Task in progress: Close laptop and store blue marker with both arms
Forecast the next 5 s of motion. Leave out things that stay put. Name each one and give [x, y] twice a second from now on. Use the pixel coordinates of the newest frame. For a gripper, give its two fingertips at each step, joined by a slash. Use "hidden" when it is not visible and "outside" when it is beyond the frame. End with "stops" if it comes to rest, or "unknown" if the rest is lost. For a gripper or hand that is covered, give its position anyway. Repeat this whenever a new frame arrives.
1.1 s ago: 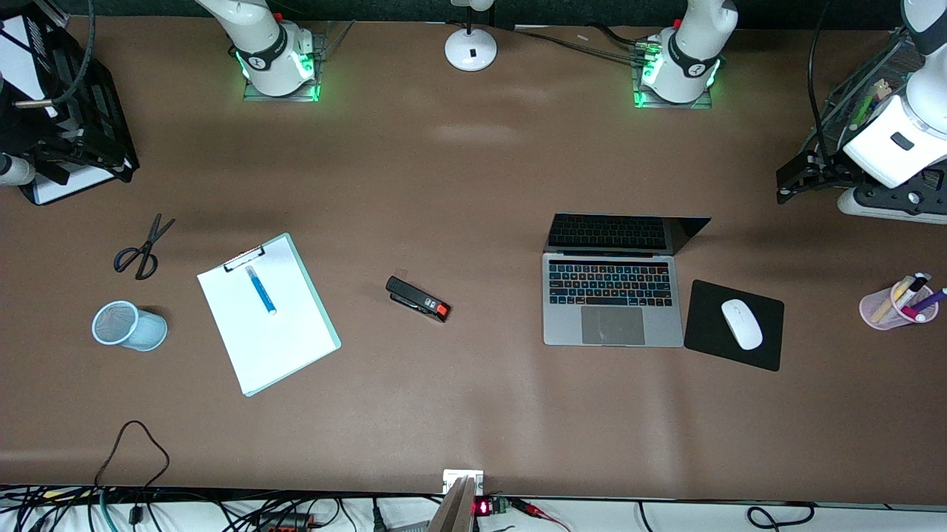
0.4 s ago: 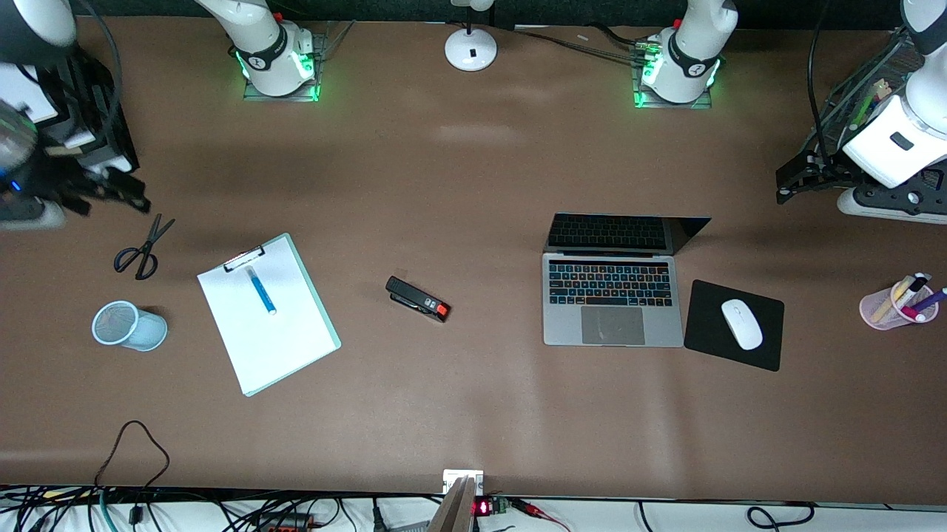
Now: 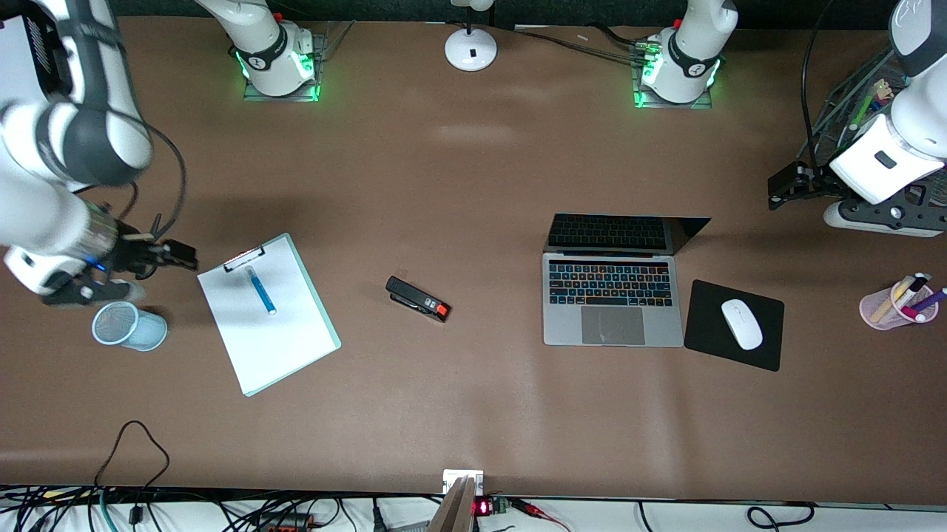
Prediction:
blue marker: [262, 290] [262, 290] [262, 290] hidden hidden hidden hidden [144, 293] [116, 295] [95, 304] [88, 315]
silver laptop: [614, 279] [614, 279] [614, 279] [614, 279] [614, 279] [614, 283] [613, 289] [613, 296] stops
robot's left gripper: [770, 206]/[829, 213] [775, 211]/[802, 215] [773, 204]/[774, 204] [704, 181]/[705, 181] [639, 181]/[639, 181] [626, 194]/[627, 194] [632, 227]/[633, 227] [635, 258]/[636, 258] [626, 291]/[626, 291] [622, 318]/[622, 318] [610, 331]/[610, 331]
robot's right gripper: [147, 272]/[195, 268] [206, 303]/[245, 285] [240, 312]/[266, 293] [254, 315]/[271, 302] [260, 317]/[273, 307] [263, 316]/[270, 311] [221, 329]/[228, 324] [164, 327]/[170, 322] [122, 321]/[127, 313] [98, 317]/[102, 307] [88, 322]/[92, 313]

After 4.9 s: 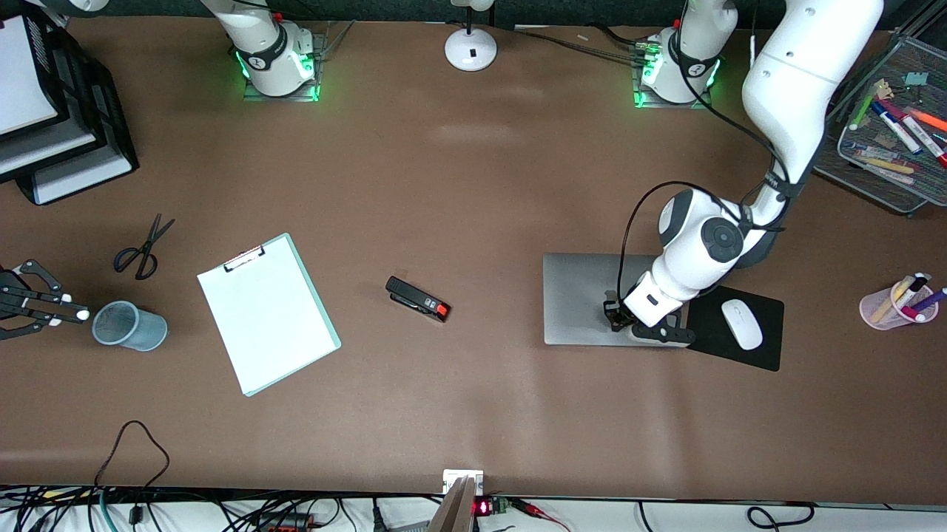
blue marker: [83, 313] [103, 321] [115, 325] [123, 326] [130, 328] stops
robot's left gripper: [612, 328]/[612, 328] [612, 336]/[612, 336] [623, 334]/[623, 334] [696, 283]/[697, 283] [718, 231]/[749, 235] [733, 218]/[792, 223] [763, 213]/[821, 222] [761, 192]/[820, 200] stops
robot's right gripper: [86, 320]/[91, 310] [109, 329]/[113, 320] [117, 328]/[121, 319] [113, 330]/[123, 307] [98, 337]/[113, 293] [88, 327]/[107, 285] [84, 298]/[117, 268] [90, 246]/[138, 233] [101, 205]/[158, 203] [91, 176]/[149, 176] [86, 171]/[145, 171]

